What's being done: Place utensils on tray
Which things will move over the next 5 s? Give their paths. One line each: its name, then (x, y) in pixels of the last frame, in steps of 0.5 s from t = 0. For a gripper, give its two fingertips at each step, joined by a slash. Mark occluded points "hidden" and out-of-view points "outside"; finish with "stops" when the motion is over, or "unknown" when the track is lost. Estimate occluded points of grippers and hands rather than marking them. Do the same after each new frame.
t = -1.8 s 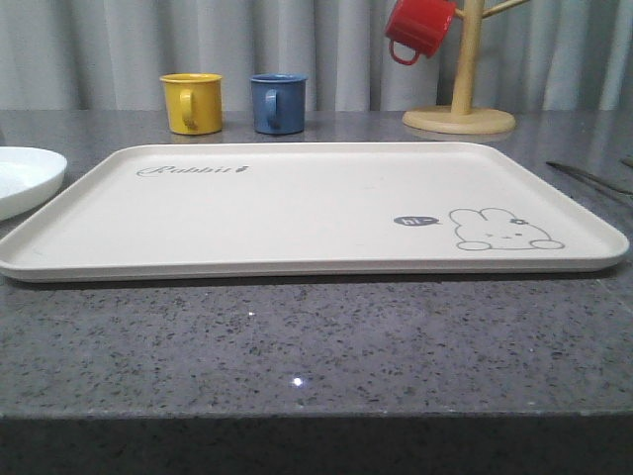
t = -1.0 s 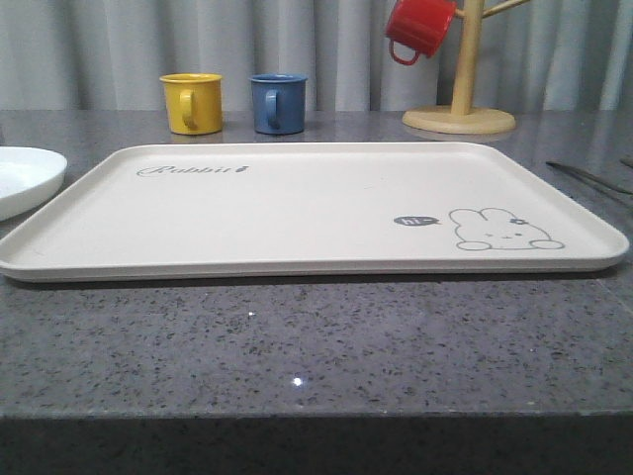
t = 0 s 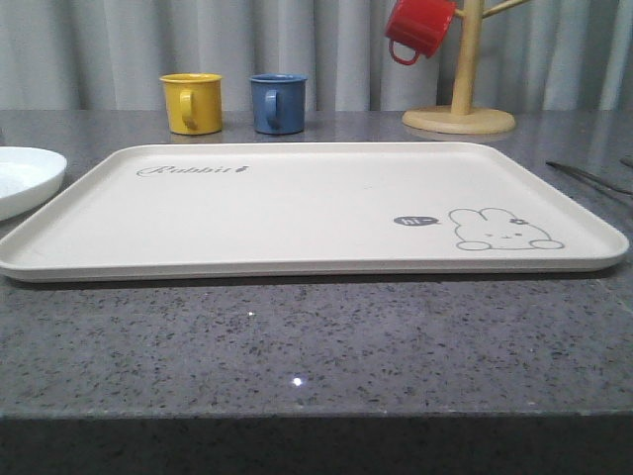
white plate: (27, 181) (27, 181) (27, 181) (27, 181) (27, 181) (27, 181) (27, 181) (3, 145) (127, 115) (184, 129) (190, 169)
robot's left gripper: outside outside outside outside outside outside outside outside (130, 20)/(131, 21) (243, 164)/(243, 164) (250, 175)/(265, 189)

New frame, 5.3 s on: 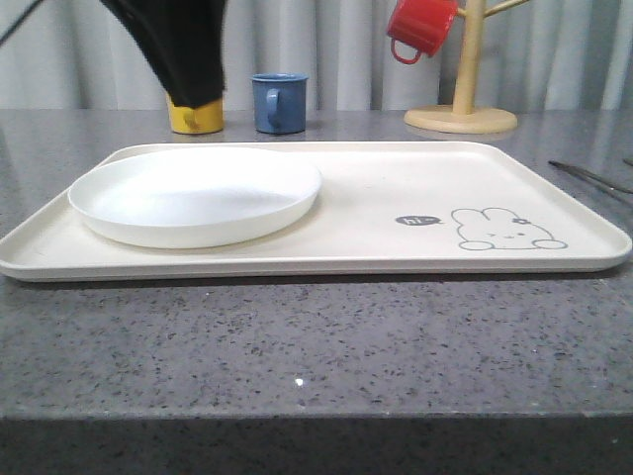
metal fork: (592, 178) (592, 178) (592, 178) (592, 178) (592, 178) (592, 178) (592, 178) (592, 178) (592, 178) hidden (529, 73)
robot's left gripper: (199, 81)/(209, 86) outside outside outside stops
robot's right gripper: outside outside outside outside outside outside outside (611, 169)/outside (607, 189)/outside outside (543, 53)/(554, 53)

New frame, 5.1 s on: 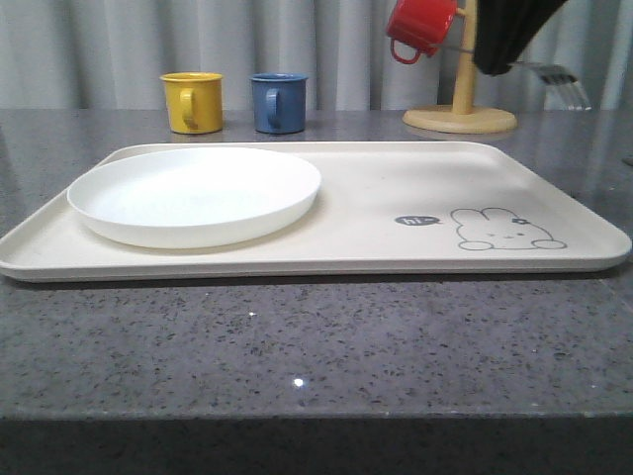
metal fork: (529, 73) (418, 158) (388, 198) (388, 209) stops
pair of metal chopsticks: (628, 161) (628, 161) (628, 161) (628, 161) (628, 161) (628, 161) (628, 161) (628, 161) hidden (605, 71) (550, 105)
robot's right gripper: (506, 56)/(516, 56) (401, 138)/(410, 139) (382, 182)/(391, 183) (367, 172)/(401, 176) (501, 46)/(544, 48) outside outside outside outside outside (564, 89)/(584, 92)

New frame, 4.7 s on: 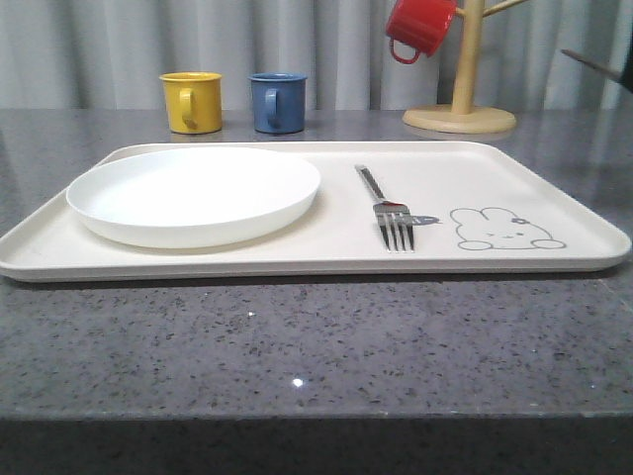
pair of metal chopsticks: (605, 71) (502, 134) (471, 182) (471, 199) (472, 207) stops
robot's right gripper: outside (501, 119)/(519, 122) (464, 173)/(483, 177) (467, 190)/(485, 193) (466, 191)/(488, 195) (458, 187)/(497, 194) (525, 119)/(572, 121) outside outside outside outside

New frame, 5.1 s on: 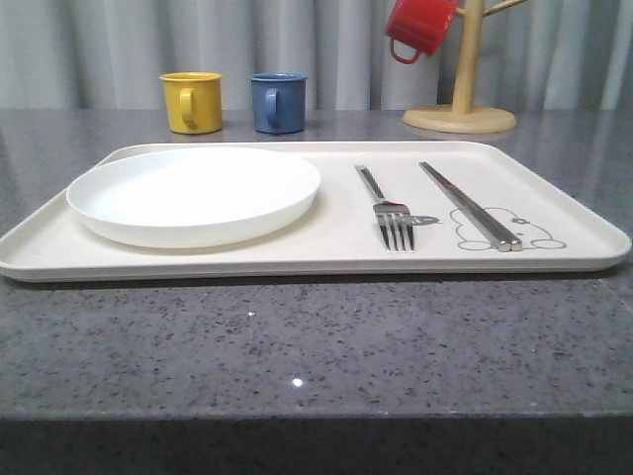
metal spoon: hidden hidden hidden hidden hidden (575, 130) (548, 181) (540, 202) (536, 207) stops
robot's right gripper: outside outside outside outside outside (546, 112)/(555, 112) (527, 159)/(535, 160) (525, 182)/(533, 182) (517, 183)/(539, 186) (517, 133)/(559, 138) outside

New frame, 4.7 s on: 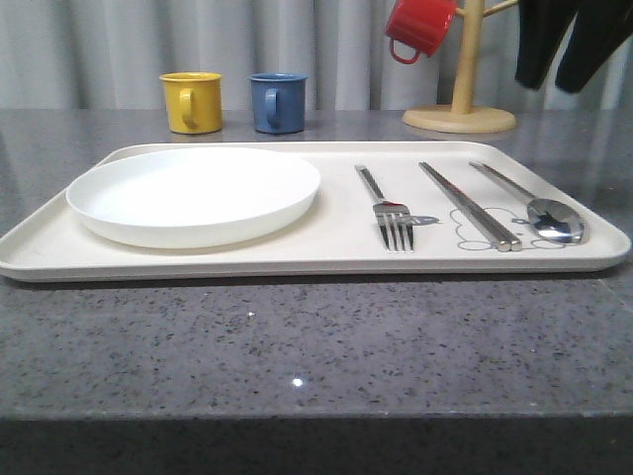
robot's right gripper: (531, 80)/(574, 85) outside outside outside outside outside outside stops

